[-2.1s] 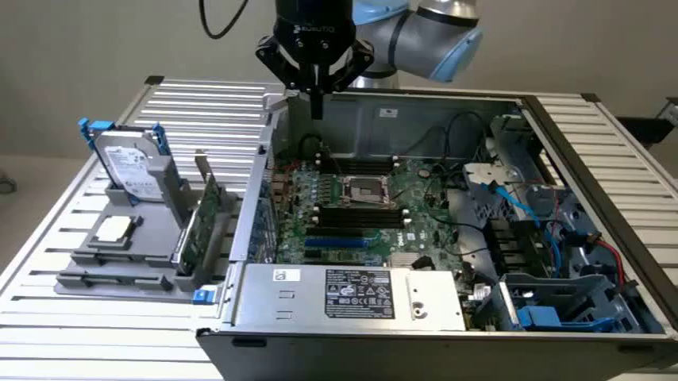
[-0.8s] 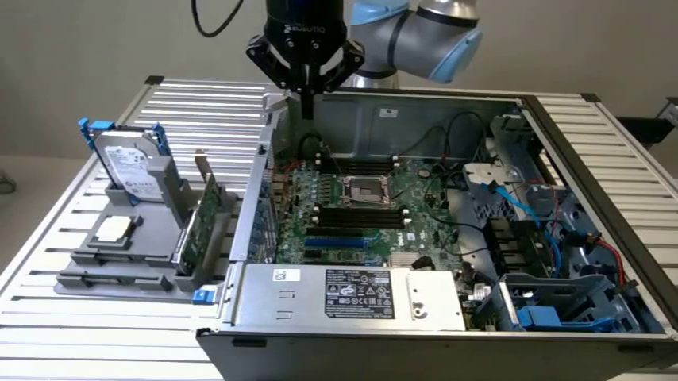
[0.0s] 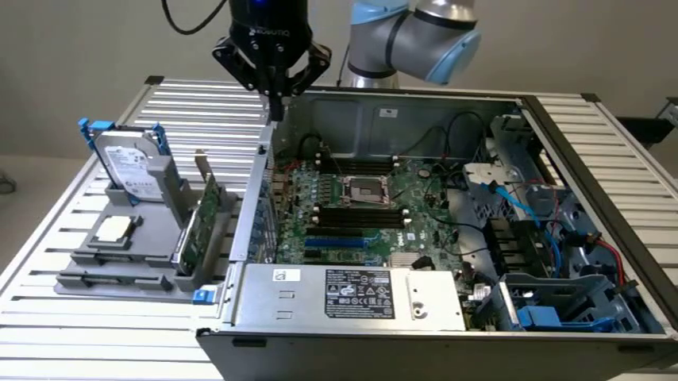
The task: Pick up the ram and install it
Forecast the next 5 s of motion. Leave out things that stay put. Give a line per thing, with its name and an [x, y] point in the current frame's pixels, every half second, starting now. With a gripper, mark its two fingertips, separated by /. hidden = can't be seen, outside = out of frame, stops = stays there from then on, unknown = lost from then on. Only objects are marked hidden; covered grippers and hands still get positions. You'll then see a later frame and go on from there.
gripper: [278, 115]/[278, 115] [260, 118]/[260, 118] [243, 120]/[242, 120] [225, 124]/[224, 124] [207, 128]/[207, 128] [190, 133]/[190, 133] [173, 138]/[172, 138] [157, 144]/[157, 144] [148, 151]/[147, 150] [140, 158]/[140, 158] [132, 164]/[132, 164]

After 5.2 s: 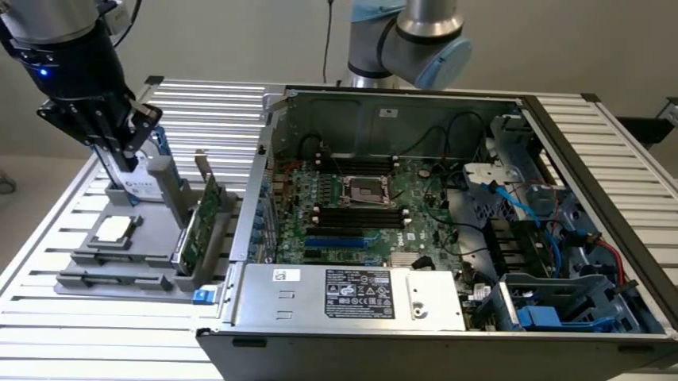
gripper: [128, 167]/[128, 167] [120, 173]/[120, 173] [111, 178]/[111, 178] [103, 183]/[102, 183] [94, 189]/[93, 189] [89, 194]/[89, 194] [86, 199]/[86, 199] stops

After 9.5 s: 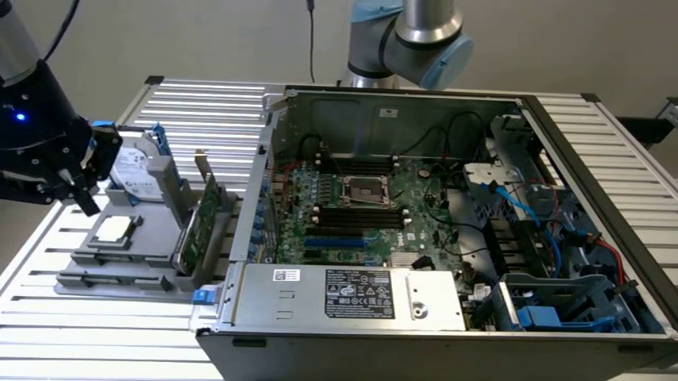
gripper: [89, 211]/[89, 211] [90, 212]/[89, 212] [90, 214]/[89, 214] [90, 215]/[90, 215] [91, 217]/[90, 217] [91, 218]/[91, 218] [91, 220]/[91, 220] [92, 221]/[91, 221] [92, 223]/[92, 223] [93, 222]/[91, 225] [94, 223]/[86, 237]

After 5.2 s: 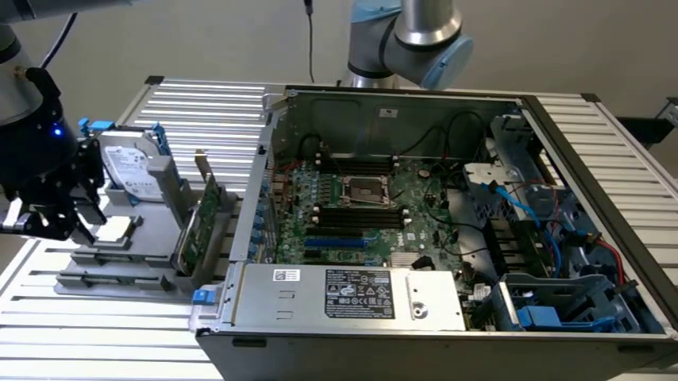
gripper: [95, 225]/[84, 244] [94, 235]/[84, 254] [97, 241]/[86, 260] [99, 246]/[90, 265] [102, 251]/[93, 269] [105, 255]/[96, 274] [108, 259]/[99, 277] [111, 262]/[102, 281] [114, 266]/[105, 284] [116, 270]/[108, 288] [119, 273]/[111, 291]

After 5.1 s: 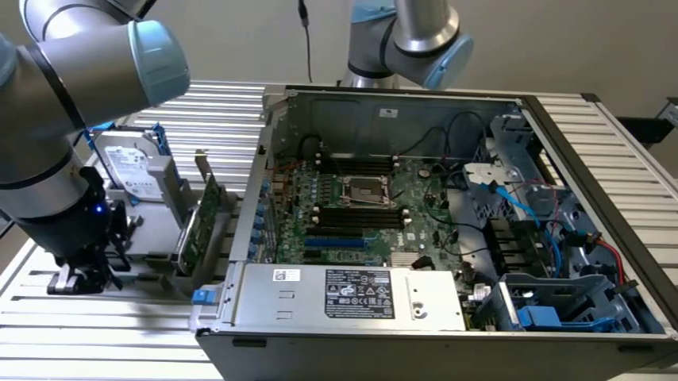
green RAM stick: [112, 279] [112, 279] [112, 279] [112, 279] [112, 279] [112, 279] [112, 279] [112, 279] [110, 277] [105, 272] [98, 263]
gripper: [120, 274]/[112, 292] [120, 276]/[113, 294] [118, 276]/[111, 294] [117, 279]/[112, 291] [116, 282]/[113, 288] [115, 283]/[114, 286] [115, 283]/[114, 286] [115, 283]/[114, 286] [114, 282]/[113, 285] [109, 275]/[107, 277] [102, 266]/[101, 269]

